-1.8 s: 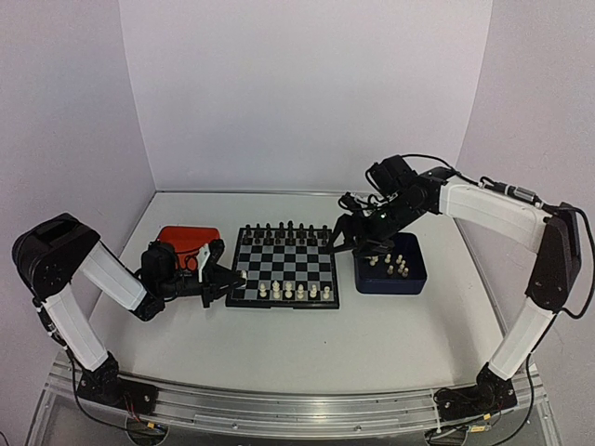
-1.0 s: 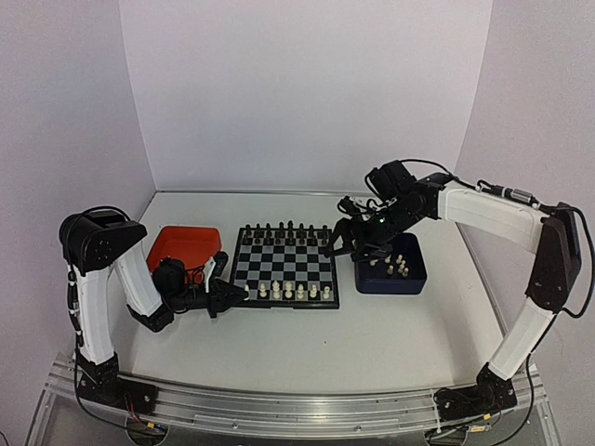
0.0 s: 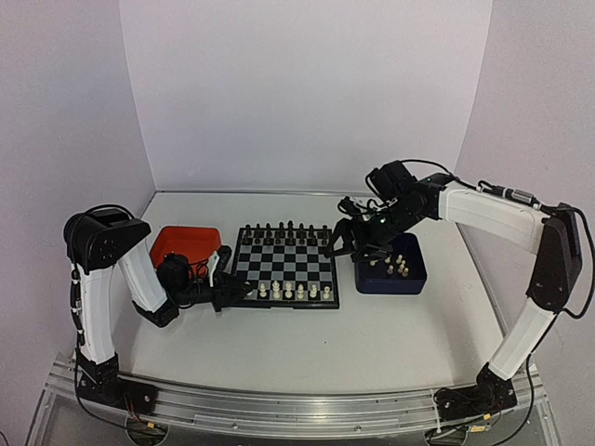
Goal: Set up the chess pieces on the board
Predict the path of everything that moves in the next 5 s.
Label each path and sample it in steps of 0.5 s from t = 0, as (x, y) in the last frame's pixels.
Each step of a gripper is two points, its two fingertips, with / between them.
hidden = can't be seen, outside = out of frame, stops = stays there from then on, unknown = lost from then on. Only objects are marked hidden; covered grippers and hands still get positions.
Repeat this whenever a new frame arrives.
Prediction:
robot's left gripper: (248, 282)/(251, 286) (249, 282)/(252, 287) (254, 272)/(257, 278) (246, 264)/(253, 277) (226, 222)/(247, 224) (219, 272)/(250, 270) (206, 280)/(239, 276) (210, 290)/(244, 289) (215, 288)/(248, 288) (213, 280)/(246, 280) (230, 268)/(255, 265)
robot's right gripper: (326, 255)/(351, 260) (327, 254)/(353, 258) (332, 255)/(357, 258) (332, 254)/(358, 257) (339, 250)/(366, 250) (346, 246)/(371, 249) (349, 244)/(373, 249) (350, 244)/(374, 249) stops

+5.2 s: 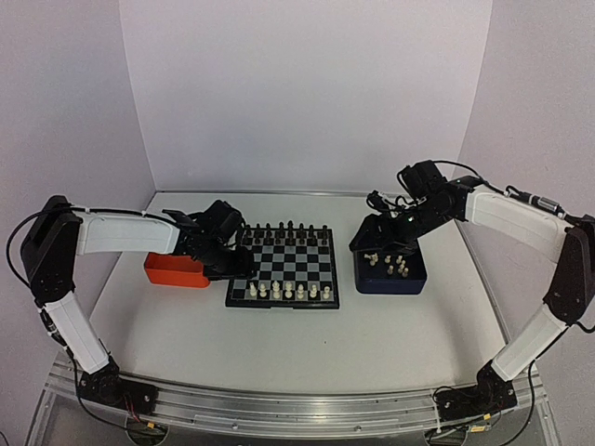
robot's left gripper: (232, 276)/(255, 274) (236, 281)/(256, 280) (237, 287)/(256, 287) (234, 288)/(253, 289) (232, 277)/(261, 280) (214, 211)/(254, 209) (236, 258)/(271, 265) (237, 274)/(272, 279) (234, 281)/(269, 286) (235, 286)/(268, 291) (233, 286)/(266, 291)
robot's right gripper: (352, 247)/(377, 253) (356, 248)/(381, 254) (358, 249)/(383, 255) (358, 249)/(383, 255) (360, 248)/(385, 254) (368, 241)/(394, 248) stops

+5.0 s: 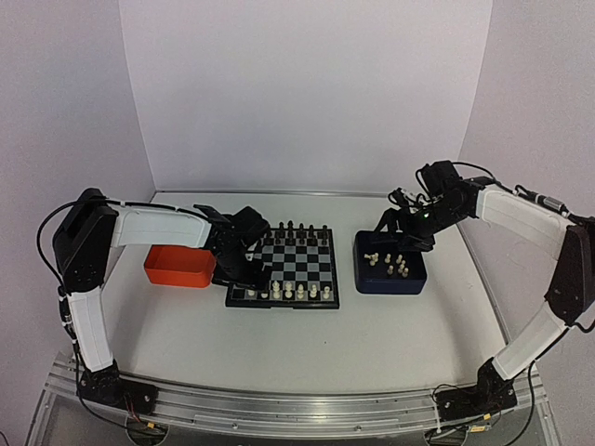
robot's left gripper: (233, 286)/(266, 291) (235, 283)/(268, 289) (213, 227)/(252, 230) (198, 190)/(234, 180) (213, 175)/(247, 169) (213, 161)/(247, 157) (216, 163)/(250, 160) (218, 160)/(252, 158) (220, 160)/(253, 159) (220, 165)/(254, 164) (218, 166)/(251, 165)
robot's right gripper: (372, 239)/(398, 247) (372, 239)/(399, 247) (373, 239)/(399, 247) (378, 240)/(405, 246) (379, 249)/(404, 247) (388, 254)/(414, 252) (391, 257)/(413, 257) (397, 260)/(412, 261) (398, 260)/(408, 261) (402, 263)/(408, 263) (403, 265)/(405, 265)

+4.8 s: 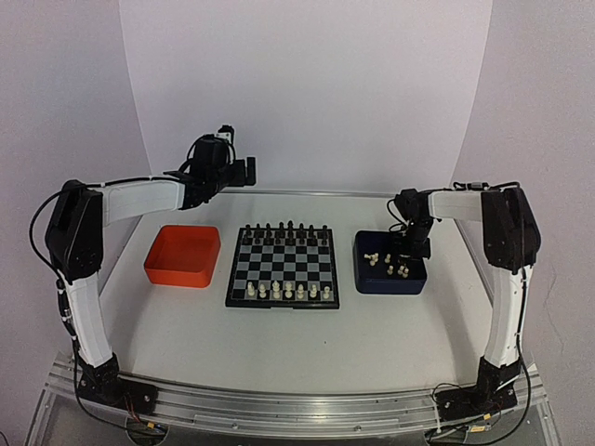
white pawn: (403, 265) (406, 256) (403, 241) (358, 241) (334, 238) (328, 232) (323, 226) (319, 225) hidden hidden hidden
robot's left gripper: (219, 167)/(253, 166) (216, 166)/(250, 165) (226, 160)/(259, 157) (296, 210)/(315, 206) (317, 241)/(332, 234) (320, 241)/(334, 235) (310, 230)/(323, 224) (313, 225)/(325, 217) (320, 226)/(330, 220) (327, 222)/(331, 220) (328, 225)/(328, 225)
robot's right gripper: (403, 265)/(406, 266) (404, 263)/(406, 263) (399, 235)/(401, 235) (347, 243)/(348, 242) (333, 236)/(334, 235) (329, 229)/(329, 228) stops

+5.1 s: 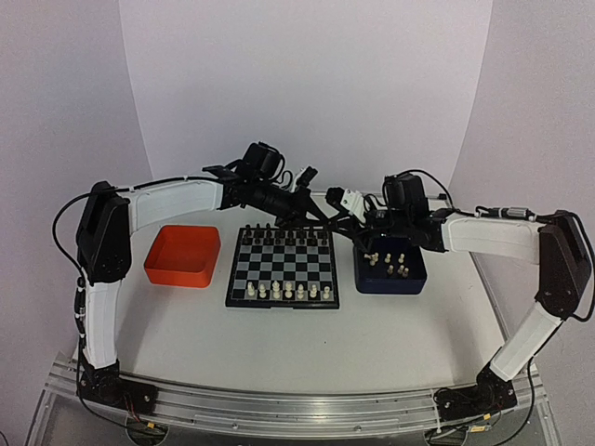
white pawn: hidden (321, 268) (320, 268) (322, 269) (321, 269) hidden (303, 225) (300, 225) (292, 229) (243, 249) (234, 271)
robot's left gripper: (328, 224)/(328, 224) (328, 222)/(328, 222) (274, 227)/(305, 219) (241, 229)/(273, 218) (239, 228)/(272, 218) (248, 227)/(278, 217) (287, 230)/(302, 222) (297, 222)/(302, 219) (295, 223)/(296, 222) (238, 247)/(240, 247) (232, 270)/(234, 270)
robot's right gripper: (327, 226)/(328, 223) (327, 225)/(328, 221) (325, 231)/(333, 222) (319, 262)/(328, 257) (316, 274)/(322, 270) (318, 270)/(319, 269) (306, 225)/(307, 223) (303, 227)/(304, 225) (300, 236)/(310, 218) (320, 249)/(344, 229) (328, 242)/(355, 224)

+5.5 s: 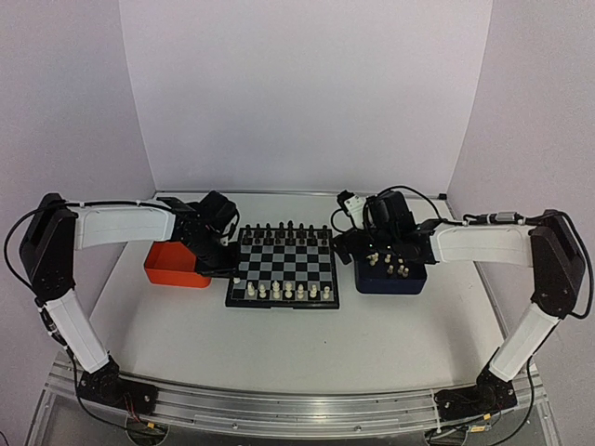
robot's left gripper: (234, 276)/(236, 276) (234, 271)/(236, 271) (236, 273)/(238, 273) (238, 276)/(239, 275) (238, 279)/(242, 278) (233, 280)/(239, 280) (240, 277)/(242, 277) (234, 272)/(243, 272) (220, 204)/(256, 198) (222, 182)/(258, 178) (231, 181)/(265, 180)
robot's right gripper: (332, 244)/(360, 227) (334, 243)/(362, 226) (337, 241)/(366, 223) (339, 243)/(368, 226) (340, 243)/(369, 225) (341, 244)/(369, 224) (342, 243)/(371, 224) (343, 242)/(372, 223) (373, 239)/(404, 229) (390, 243)/(414, 237) (387, 248)/(404, 243)

